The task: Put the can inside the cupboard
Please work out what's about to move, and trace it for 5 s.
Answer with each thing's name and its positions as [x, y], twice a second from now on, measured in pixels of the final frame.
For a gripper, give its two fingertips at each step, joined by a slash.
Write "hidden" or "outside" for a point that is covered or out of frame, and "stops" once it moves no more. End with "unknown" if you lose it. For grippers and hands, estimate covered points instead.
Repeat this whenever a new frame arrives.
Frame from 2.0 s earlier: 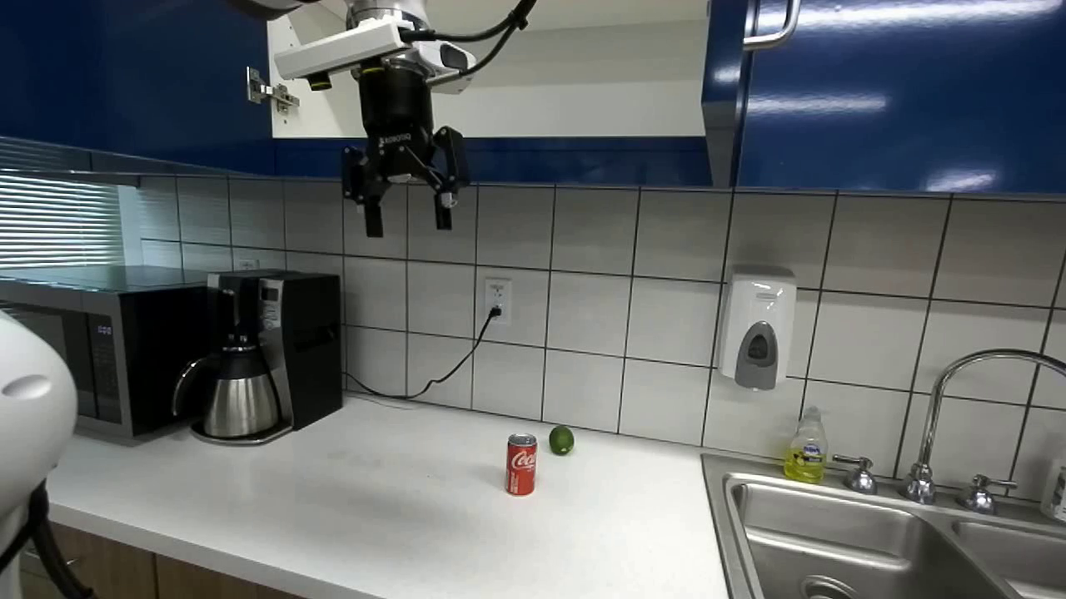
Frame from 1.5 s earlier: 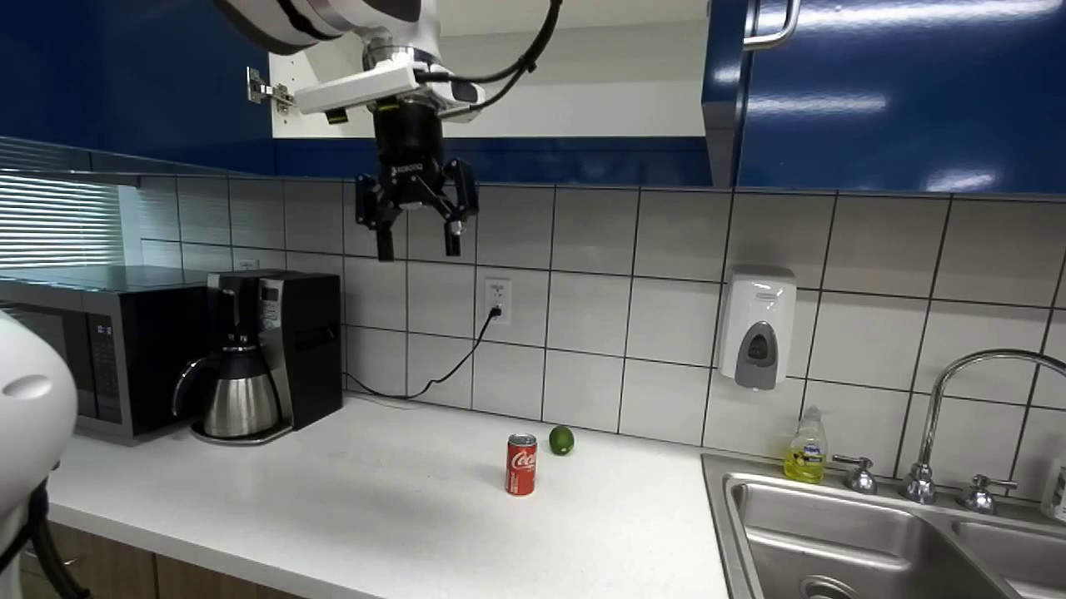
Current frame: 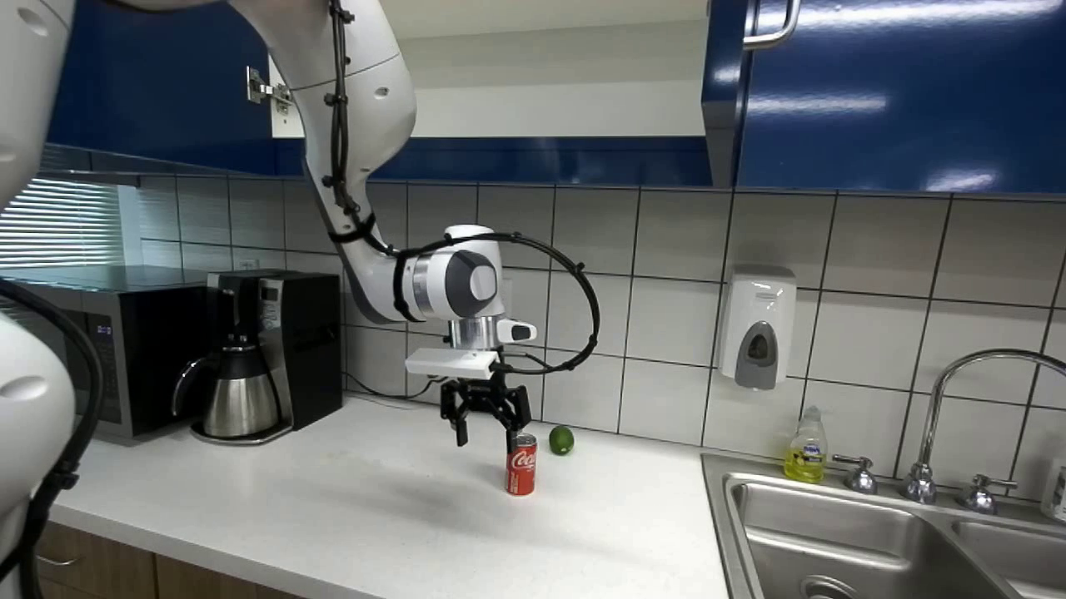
red Coca-Cola can: [521, 464] [521, 464] [521, 464] [520, 464] [521, 464] [520, 463] [521, 462] [520, 453] [510, 432] [493, 415] [471, 398]
gripper: [512, 451]/[464, 446] [524, 462]/[479, 457] [529, 468]/[485, 464] [533, 471]/[492, 467] [540, 467]/[501, 462] [537, 467]/[506, 462] [536, 466]/[510, 462] [539, 458]/[512, 455] [527, 437]/[500, 435] [513, 423]/[484, 422] [492, 405]/[461, 404]

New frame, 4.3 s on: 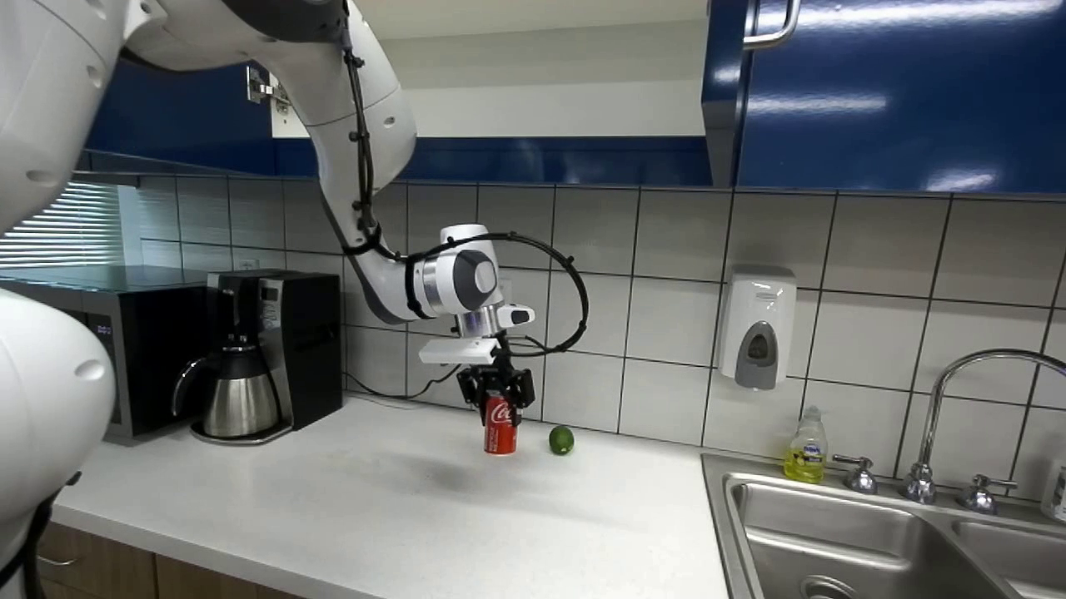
red Coca-Cola can: [500, 421] [478, 404] [458, 360] [439, 284] [432, 210] [430, 140] [436, 96] [448, 87] [460, 92] [469, 99] [478, 106]
gripper: [518, 426]/[489, 425] [499, 414]/[469, 413] [479, 369]/[447, 369] [459, 289]/[426, 292] [452, 206]/[418, 212] [452, 136]/[419, 143] [457, 97]/[426, 105] [469, 90]/[440, 97] [483, 97]/[456, 103] [492, 108]/[466, 114] [498, 109]/[468, 116]

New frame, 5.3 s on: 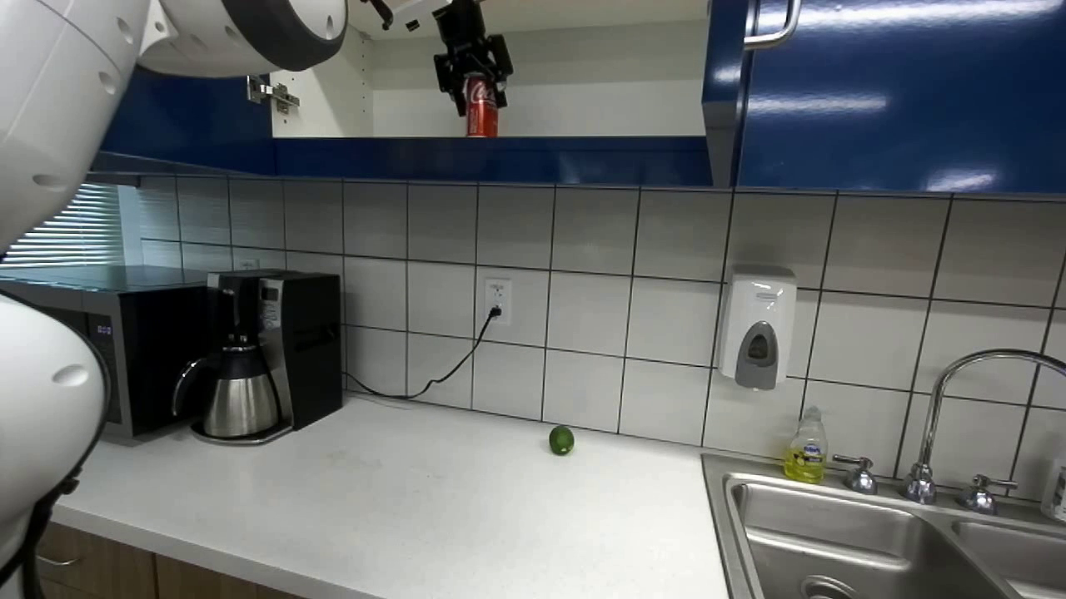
gripper: [503, 107]/[466, 116] [504, 103]/[467, 112] [503, 92]/[466, 101] [503, 83]/[464, 93] [498, 70]/[457, 81] [485, 50]/[441, 59] [470, 32]/[421, 42] [453, 41]/[400, 51] [442, 98]/[386, 105] [431, 188]/[375, 191] [426, 216]/[370, 218]

